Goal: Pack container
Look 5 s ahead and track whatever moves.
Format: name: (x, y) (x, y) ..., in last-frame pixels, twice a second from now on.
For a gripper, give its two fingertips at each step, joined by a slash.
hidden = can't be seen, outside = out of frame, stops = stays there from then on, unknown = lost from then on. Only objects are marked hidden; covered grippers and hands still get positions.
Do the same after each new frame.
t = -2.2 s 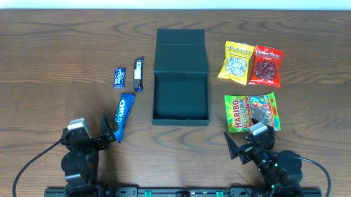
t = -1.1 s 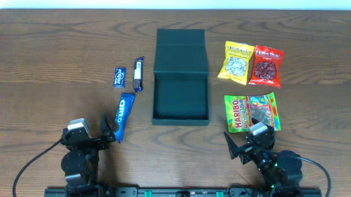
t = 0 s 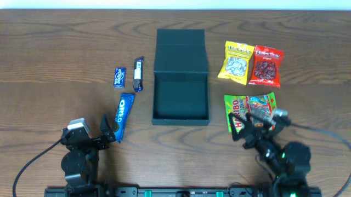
green Haribo candy bag: (252, 112) (252, 112) (253, 111) (251, 110) (240, 107) (221, 102) (191, 94) (181, 100) (178, 102) stops
right gripper: (231, 114)/(248, 114) (236, 110)/(251, 113) (240, 107)/(254, 112) (243, 103)/(254, 111) (236, 101)/(245, 108) (220, 96)/(229, 103) (193, 88)/(200, 95) (182, 88)/(192, 97) (179, 83)/(195, 93) (177, 84)/(188, 90) (168, 98)/(175, 99)

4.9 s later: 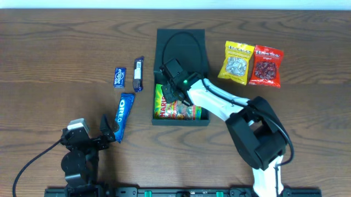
blue Oreo pack: (123, 117) (123, 117) (123, 117) (123, 117) (123, 117) (123, 117) (121, 118) (121, 118) (121, 118) (118, 119) (116, 113)
left gripper: (105, 115)/(115, 137) (105, 115)/(115, 137) (105, 115)/(115, 137) (105, 115)/(115, 137) (101, 115)/(115, 131) (84, 111)/(112, 106) (92, 101)/(121, 100) (103, 105)/(129, 105) (109, 108)/(129, 108) (114, 110)/(124, 110) (112, 102)/(122, 102)
right gripper: (168, 97)/(174, 99) (169, 101)/(177, 103) (171, 80)/(180, 84) (191, 72)/(202, 77) (192, 72)/(203, 75) (197, 64)/(208, 68) (208, 56)/(220, 60) (213, 53)/(224, 57) (213, 53)/(224, 57) (212, 53)/(223, 56) (215, 51)/(226, 55)

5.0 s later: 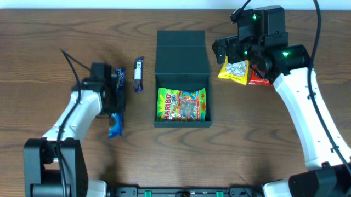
blue Oreo pack: (116, 113) (122, 84) hidden hidden hidden (182, 88) stops
left gripper: (112, 102)/(122, 102) (121, 77)/(132, 83) (177, 75)/(179, 86) (189, 81)/(187, 93) (192, 82)/(189, 95) (192, 77)/(189, 91) (133, 47)/(166, 57) (125, 48)/(160, 56) (121, 48)/(158, 55) (120, 45)/(158, 52) (119, 41)/(159, 47)
right gripper: (215, 51)/(226, 55) (221, 51)/(232, 55) (244, 49)/(256, 53) (248, 49)/(260, 53) (248, 49)/(260, 53) (248, 49)/(260, 53) (250, 33)/(270, 38) (253, 44)/(275, 49) (254, 56)/(274, 60) (257, 58)/(272, 62) (261, 55)/(270, 58)

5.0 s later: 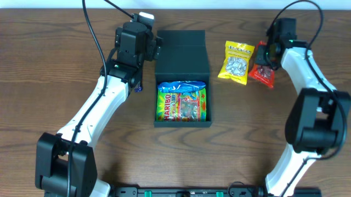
red candy bag: (264, 64) (259, 47) (226, 52) (202, 78) (197, 94) (193, 99) stops
left gripper: (119, 41)/(159, 47) (111, 38)/(151, 43) (89, 33)/(129, 35) (74, 31)/(116, 31) stops
right gripper: (261, 56)/(269, 59) (258, 44)/(266, 47) (226, 51)/(234, 54) (200, 74)/(208, 75) (190, 88)/(200, 88) (185, 93)/(195, 92) (187, 100)/(196, 98) (185, 99)/(194, 97) (182, 98)/(191, 96) (181, 98)/(190, 96) (184, 99)/(193, 97)

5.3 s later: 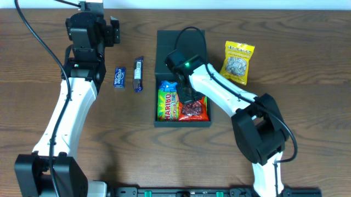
yellow candy bag: (236, 62) (236, 62) (236, 62) (236, 62) (236, 62) (236, 57) (204, 63) (181, 83) (172, 101) (172, 104) (174, 105)
left gripper: (73, 30)/(116, 30) (73, 30)/(116, 30) (73, 30)/(116, 30) (73, 30)/(116, 30) (73, 30)/(116, 30) (71, 30)/(114, 30) (55, 30)/(99, 29) (50, 28)/(95, 27) stops
right gripper: (185, 100)/(195, 98) (212, 52)/(230, 55) (228, 36)/(248, 44) (230, 42)/(247, 49) (229, 50)/(242, 55) (229, 47)/(240, 51) (195, 54)/(207, 55) (170, 75)/(182, 74) (162, 94)/(173, 92) (163, 100)/(174, 98) (164, 97)/(178, 95)

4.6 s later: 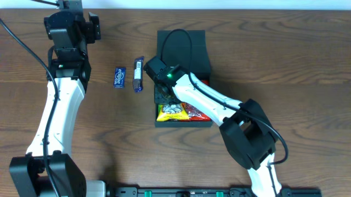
left gripper: (49, 28)/(95, 26) (49, 28)/(95, 26) (49, 28)/(95, 26) (50, 28)/(95, 27) (55, 33)/(99, 32) (73, 44)/(112, 45) (97, 56)/(127, 58) (121, 68)/(142, 70) (128, 70)/(144, 73) (129, 68)/(142, 71) (131, 66)/(140, 68)
right gripper: (163, 101)/(174, 99) (164, 96)/(179, 94) (171, 102)/(179, 100) (173, 114)/(180, 111) (178, 101)/(185, 100) (209, 64)/(215, 67) (219, 57)/(223, 61) (230, 51)/(232, 55) (228, 49)/(235, 53) (229, 49)/(237, 53) (230, 49)/(239, 53)

